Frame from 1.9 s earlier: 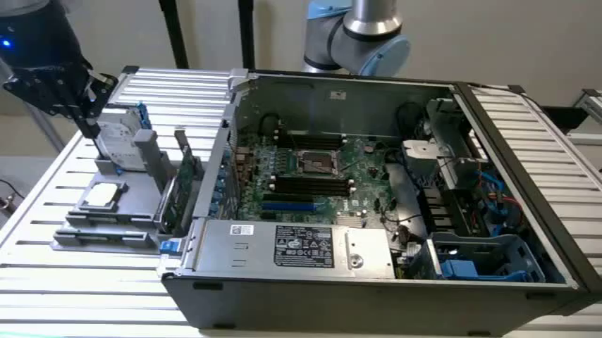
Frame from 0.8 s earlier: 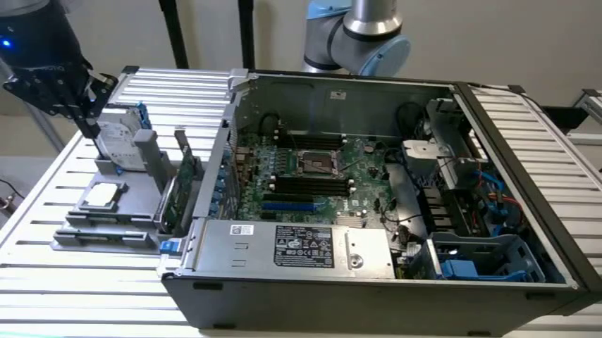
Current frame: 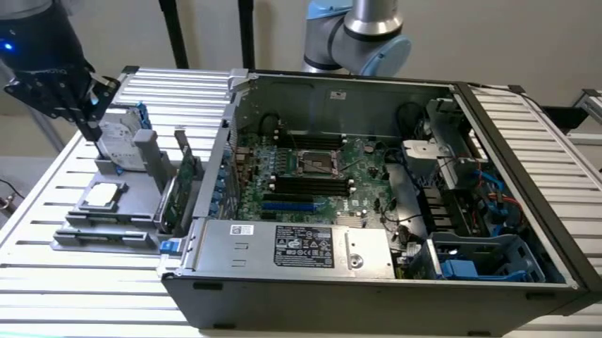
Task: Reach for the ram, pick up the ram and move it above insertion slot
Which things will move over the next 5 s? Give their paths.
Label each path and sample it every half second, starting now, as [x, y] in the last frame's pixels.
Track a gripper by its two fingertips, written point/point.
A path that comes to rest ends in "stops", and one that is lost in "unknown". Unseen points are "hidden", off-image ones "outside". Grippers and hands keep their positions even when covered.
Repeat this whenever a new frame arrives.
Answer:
gripper: [96, 138]/[96, 138] [93, 148]/[92, 148] [86, 160]/[86, 160] [80, 172]/[80, 172] [79, 173]/[79, 173] stops

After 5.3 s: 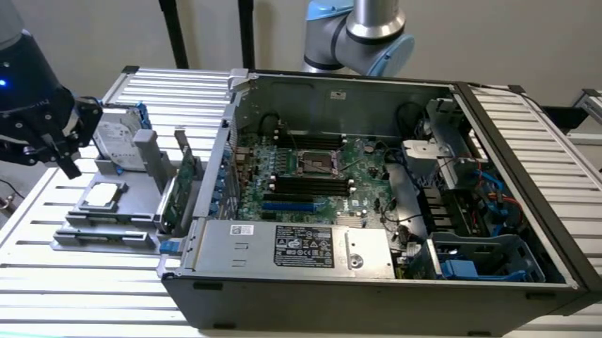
gripper: [76, 174]/[75, 175] [75, 175]/[75, 175] [75, 176]/[75, 176] [75, 176]/[75, 177] [75, 177]/[75, 177] [75, 178]/[75, 178] [75, 179]/[75, 179] [76, 180]/[75, 180] [75, 180]/[75, 181] [77, 179]/[73, 183] [83, 176]/[70, 191]

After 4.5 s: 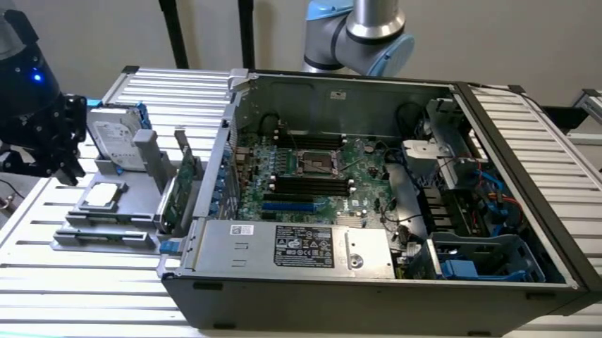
gripper: [77, 179]/[73, 183] [83, 176]/[70, 191] [86, 180]/[73, 195] [88, 185]/[76, 200] [90, 190]/[78, 205] [91, 195]/[80, 210] [92, 201]/[81, 216] [93, 206]/[82, 221] [94, 210]/[84, 225] [96, 213]/[86, 229] [98, 217]/[89, 232]

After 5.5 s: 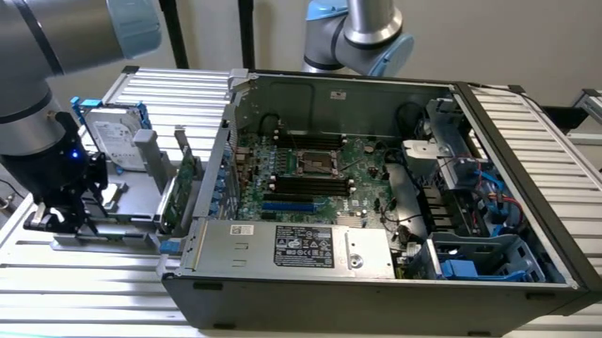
gripper: [100, 220]/[91, 236] [102, 224]/[93, 239] [104, 227]/[96, 242] [106, 230]/[98, 245] [107, 231]/[99, 246] [108, 232]/[100, 246] [108, 231]/[101, 246] [109, 231]/[101, 246] [107, 236]/[104, 242] stops

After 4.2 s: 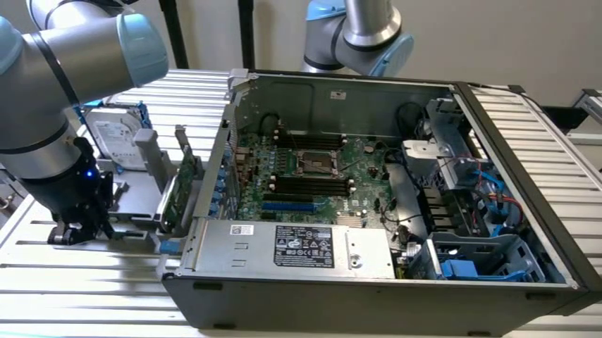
green RAM stick: [102, 238] [101, 238] [101, 237] [101, 236] [101, 236] [99, 233] [96, 230] [92, 224] [88, 218] [86, 210] [86, 202]
gripper: [106, 237]/[104, 241] [106, 238]/[105, 240] [106, 238]/[105, 240] [106, 238]/[105, 240] [105, 237]/[104, 239] [104, 236]/[103, 237] [102, 233]/[101, 235] [99, 229]/[98, 231] [94, 221]/[93, 223] [91, 213]/[90, 215] [92, 205]/[91, 207]

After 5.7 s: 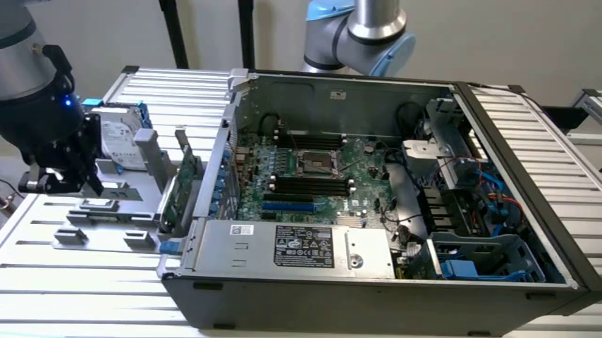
green RAM stick: [91, 192] [95, 181] [98, 173] [101, 163] [106, 154] [115, 149] [130, 147] [143, 144] [156, 142] [170, 140] [184, 138]
gripper: [97, 193]/[95, 195] [100, 183]/[99, 185] [103, 173]/[102, 175] [107, 163]/[106, 165] [113, 153]/[112, 155] [124, 150]/[123, 152] [137, 147]/[136, 149] [151, 145]/[150, 147] [164, 142]/[164, 144] [178, 140]/[177, 142] [192, 138]/[192, 140]

